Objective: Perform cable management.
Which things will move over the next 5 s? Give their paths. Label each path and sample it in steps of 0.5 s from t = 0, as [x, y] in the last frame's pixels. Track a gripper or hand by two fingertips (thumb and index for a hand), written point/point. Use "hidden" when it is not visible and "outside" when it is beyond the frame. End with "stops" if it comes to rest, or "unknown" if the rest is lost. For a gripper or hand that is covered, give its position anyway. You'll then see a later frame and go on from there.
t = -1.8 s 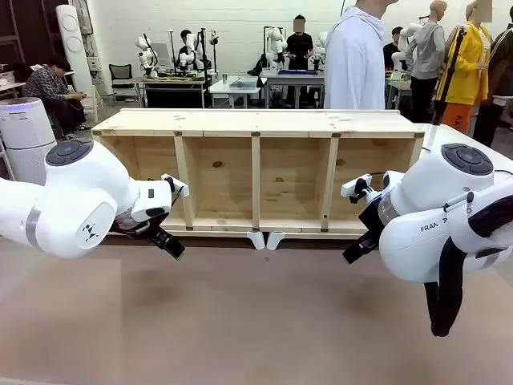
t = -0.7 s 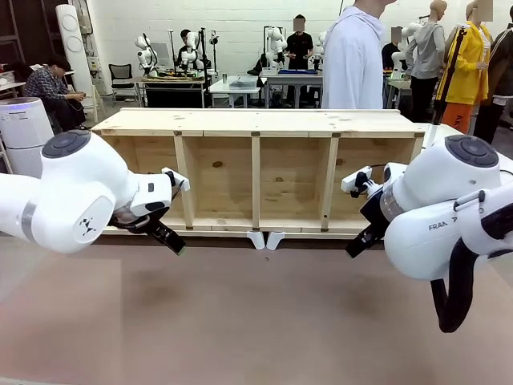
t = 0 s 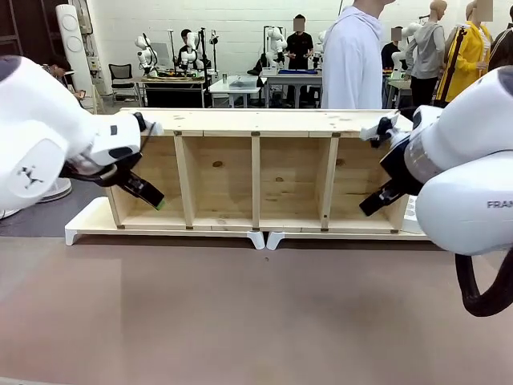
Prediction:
black power cable with plug: hidden [475, 176] [475, 176] [437, 172] [322, 96] [279, 91] [242, 90] [231, 105] hidden hidden hidden
hand on the left: outside outside [463, 169]/[467, 171] outside [303, 82]/[298, 86] [221, 80]/[217, 85] [155, 78]/[151, 84] outside outside outside outside
hand on the right: outside outside outside outside outside outside [269, 96]/[269, 101] [240, 102]/[242, 107] outside outside outside
robot's left gripper: [159, 204]/[131, 186] [138, 177]/[104, 159] [94, 155]/[54, 142] [90, 154]/[49, 141] stops
robot's right gripper: [396, 191]/[365, 210] [428, 157]/[387, 174] [462, 146]/[414, 163] stops

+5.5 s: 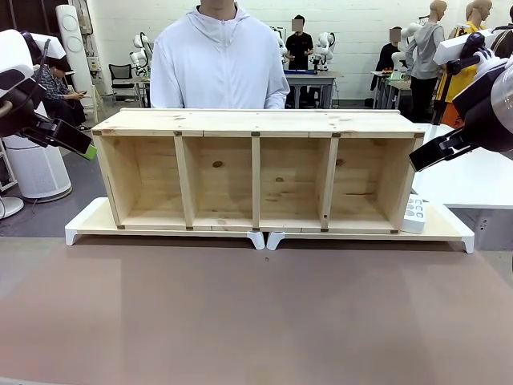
black power cable with plug: hidden hidden [210, 256] [214, 262] [217, 269] [214, 271] stops
robot's right gripper: [463, 147]/[415, 165] [463, 147]/[415, 165] [463, 147]/[415, 165] [463, 147]/[415, 165] [463, 147]/[415, 165] [463, 147]/[415, 165] [462, 148]/[414, 166] [412, 159]/[372, 179] [354, 177]/[320, 196] [314, 199]/[284, 217] [286, 218]/[259, 236]

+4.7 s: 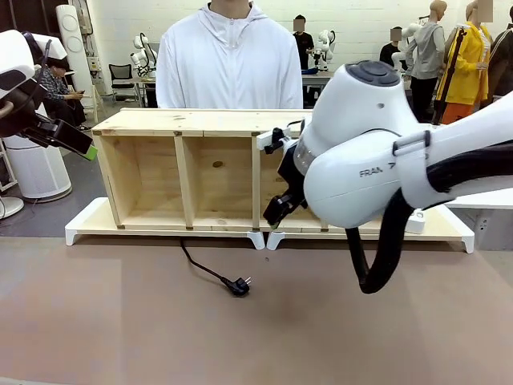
robot's right gripper: [302, 206]/[273, 224] [278, 225]/[251, 243] [260, 242]/[235, 262] [248, 264]/[225, 286] [240, 267]/[218, 290] [244, 269]/[222, 291] [244, 268]/[221, 290] [243, 273]/[221, 295] [238, 271]/[217, 293] [237, 274]/[219, 293] [232, 280]/[223, 290]

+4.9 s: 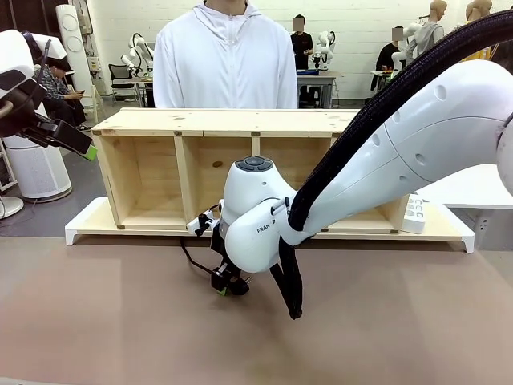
black power cable with plug: [214, 273] [215, 271] [215, 271] [214, 271] [214, 271] [219, 274] [236, 284] [249, 285] [256, 279] [271, 261] [319, 206]
robot's right gripper: [233, 279]/[223, 291] [228, 282]/[225, 286] [228, 282]/[225, 286] [228, 282]/[225, 286] [228, 282]/[225, 286] [228, 282]/[225, 286] [248, 295]/[244, 300] [275, 296]/[270, 301] [274, 297]/[270, 302] [284, 275]/[279, 278] [357, 204]/[351, 205]

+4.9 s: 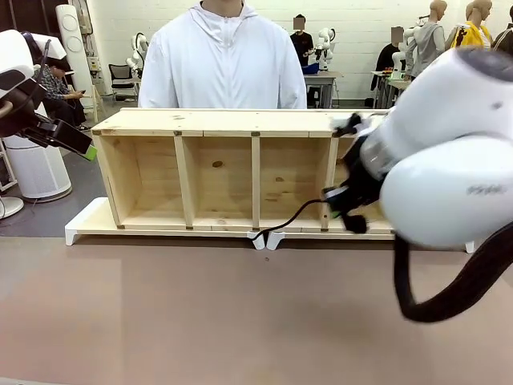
black power cable with plug: [309, 207] [356, 201] [386, 195] [387, 191] [385, 196] [382, 192] [383, 195] [381, 193] [378, 194] [375, 198] [374, 198]
robot's right gripper: [341, 212]/[335, 213] [421, 186]/[414, 186] [486, 186]/[480, 185] [474, 170]/[467, 170] [476, 180]/[470, 180] [471, 174]/[464, 174] [472, 178]/[465, 178] [471, 170]/[464, 169] [461, 163]/[455, 163] [453, 160]/[447, 160] [452, 160]/[446, 160]

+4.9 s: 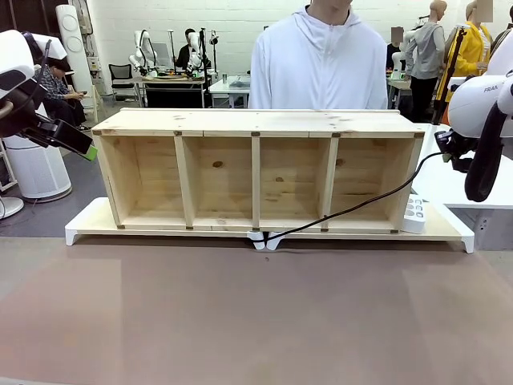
black power cable with plug: [374, 198] [374, 198] [374, 198] [374, 199] [374, 200] [375, 206] [376, 207] [376, 207] [374, 208] [374, 215] [378, 220]
hand on the right: outside outside [439, 152]/[435, 168] [439, 154]/[433, 165] [438, 157]/[432, 163] [437, 163]/[430, 169] [438, 166]/[430, 171] [443, 165]/[435, 173] [448, 171]/[439, 177] [451, 182]/[446, 192] [459, 185]/[458, 198]
robot's right gripper: [452, 160]/[446, 160] [452, 160]/[446, 161] [452, 160]/[446, 161] [452, 160]/[446, 161] [458, 160]/[442, 161] [468, 159]/[435, 160] stops

